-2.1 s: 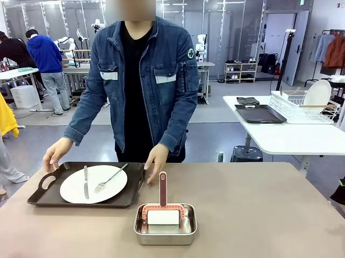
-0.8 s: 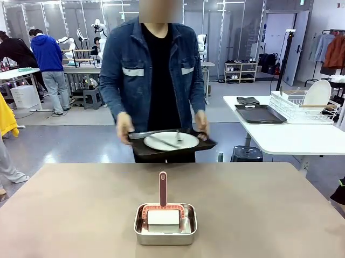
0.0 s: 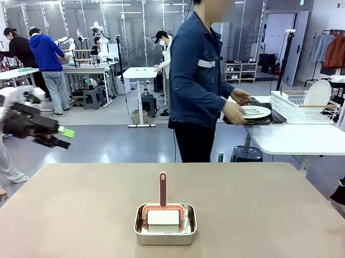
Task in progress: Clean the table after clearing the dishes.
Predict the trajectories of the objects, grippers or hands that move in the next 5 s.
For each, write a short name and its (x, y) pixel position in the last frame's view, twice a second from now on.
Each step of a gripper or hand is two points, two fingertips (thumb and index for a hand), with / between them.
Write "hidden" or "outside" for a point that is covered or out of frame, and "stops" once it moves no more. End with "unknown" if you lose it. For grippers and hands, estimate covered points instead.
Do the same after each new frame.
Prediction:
black serving tray: (250, 114) (259, 112) stops
silver knife: (249, 113) (254, 108) (258, 112) (258, 113) (258, 113) (258, 113) (258, 112) (260, 86) (260, 77) stops
silver fork: (249, 110) (253, 105) (256, 109) stops
pink lint roller: (163, 203) (163, 203) (163, 203) (163, 203) (163, 203) (163, 203) (163, 203) (163, 203) (163, 203) (159, 195) (154, 186)
dark gray cloth: (248, 101) (248, 101) hidden (248, 101) (248, 101) (247, 100) (244, 96) (255, 81) (260, 77) stops
hand on the left: (244, 112)/(244, 121) (266, 112)/(263, 117) (270, 113)/(267, 119) (268, 111)/(266, 118) (263, 109)/(261, 115) (262, 109)/(260, 114) (262, 109)/(260, 114) (263, 86)/(262, 90) (261, 77)/(261, 81) (259, 77)/(259, 81) (256, 78)/(256, 82)
hand on the right: (247, 98)/(250, 101) outside outside outside (248, 95)/(252, 97) outside outside outside (245, 72)/(250, 73) (247, 73)/(252, 73) (248, 74)/(254, 74)
robot's left gripper: (74, 137)/(71, 146) (135, 144)/(129, 142) (165, 152)/(163, 139) (168, 156)/(172, 142) (167, 153)/(170, 139) (164, 166)/(164, 153) (160, 178)/(161, 164) (165, 189)/(165, 176) (164, 192)/(165, 184) (164, 194)/(164, 188) (165, 193)/(165, 191)

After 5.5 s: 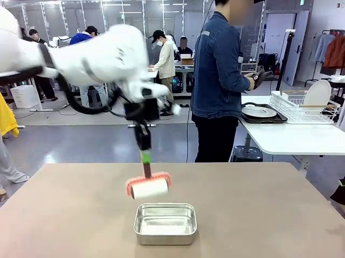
silver knife: (258, 76) (259, 76) (265, 80) (274, 85) (282, 89) hidden hidden hidden hidden hidden hidden
silver fork: (256, 110) (256, 110) (256, 110) (256, 110) (256, 110) (256, 110) (256, 110) (256, 106) (258, 91) (260, 83) (258, 84)
pink lint roller: (148, 176) (114, 163) (108, 167) (109, 175) (110, 182) (107, 190) (87, 194) (56, 195) (29, 195) (13, 187) (9, 171)
dark gray cloth: (259, 78) (254, 79) (251, 82) (248, 86) (245, 90) (247, 89) (248, 88) (250, 87) (256, 84) (261, 84) (259, 86)
hand on the left: (253, 79)/(253, 83) (255, 81)/(255, 86) (264, 81)/(264, 85) (274, 80)/(275, 84) (285, 80)/(286, 83) (262, 97)/(264, 99) (252, 106)/(255, 108) (253, 106)/(255, 108) (262, 90)/(261, 94) (261, 81)/(261, 86) (257, 82)/(257, 87)
robot's left gripper: (150, 168)/(149, 166) (106, 144)/(103, 145) (104, 168)/(100, 169) (102, 164)/(98, 165) (103, 171)/(99, 173) (102, 182)/(98, 184) (82, 184)/(79, 187) (46, 185)/(43, 188) (15, 186)/(12, 189) outside outside

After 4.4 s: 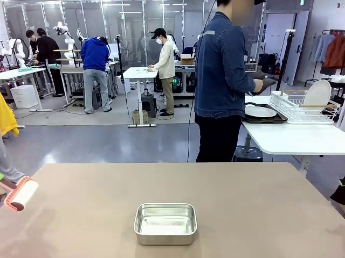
white plate: (259, 112) (259, 112) (259, 112) (259, 112) (259, 112) (259, 112) (259, 112) (259, 112) (260, 111) (261, 109) (263, 104)
silver fork: (261, 82) (258, 84) (258, 85) (267, 79) (277, 76) (282, 84) (280, 95) hidden hidden hidden hidden
pink lint roller: (13, 191) (9, 170) (10, 174) (30, 164) (64, 162) (125, 189) (149, 193) (162, 194) (162, 200) (161, 205) (161, 205)
dark gray cloth: (261, 83) (260, 86) (258, 88) (253, 88) (248, 88) (244, 89) (242, 92) (244, 94) (247, 93) (250, 90) (255, 90)
hand on the left: (262, 81)/(261, 85) (258, 82)/(258, 87) (256, 83)/(256, 88) (265, 80)/(264, 84) (275, 76)/(274, 81) (283, 77)/(283, 82) (278, 91)/(277, 96) (265, 112)/(266, 114) (264, 113)/(262, 117) (265, 109)/(264, 113) (264, 104)/(262, 108)
robot's left gripper: outside outside outside outside (50, 142)/(48, 141) (116, 175)/(116, 171) (144, 178)/(145, 174) (162, 181)/(163, 177) (162, 191)/(163, 187) (162, 196)/(163, 188) (163, 194)/(164, 183)

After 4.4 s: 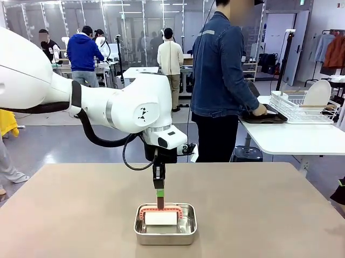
white plate: (261, 110) (263, 105) (265, 101) (268, 97) (271, 96) (291, 89) (316, 82) (314, 87) (313, 92) (311, 97) (311, 97)
dark gray cloth: (250, 90) (254, 90) (259, 89) (260, 89) (256, 88) (250, 92) (244, 97) (245, 98) (247, 99) stops
hand on the left: (266, 110)/(264, 114) (264, 105)/(262, 109) (262, 99)/(260, 104) (263, 96)/(260, 101) (267, 95)/(263, 101) (290, 86)/(287, 93) (319, 75)/(316, 84) (285, 94)/(285, 101) (251, 112)/(254, 118) (217, 131)/(222, 134) (221, 130)/(226, 133)
hand on the right: outside outside outside (247, 84)/(252, 86) (246, 83)/(250, 86) outside outside outside outside (240, 101)/(245, 101) outside
robot's left gripper: (162, 196)/(162, 191) (163, 194)/(164, 180) (164, 194)/(165, 178) (163, 195)/(165, 179) (163, 195)/(165, 179) (143, 158)/(141, 150) (72, 131)/(76, 140) outside/(4, 162) outside stops

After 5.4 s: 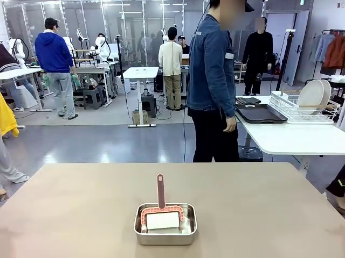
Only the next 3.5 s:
hand on the left: (225, 130)/(230, 132) (224, 131)/(228, 133) (199, 137)/(201, 140) (158, 146)/(156, 150) (148, 142)/(146, 147) (155, 147)/(153, 151) (149, 151)/(147, 156) (135, 155)/(133, 160)
hand on the right: outside outside outside (214, 133)/(215, 137) (206, 144)/(208, 148) (213, 154)/(214, 158) (212, 158)/(215, 162) (195, 159)/(198, 162)

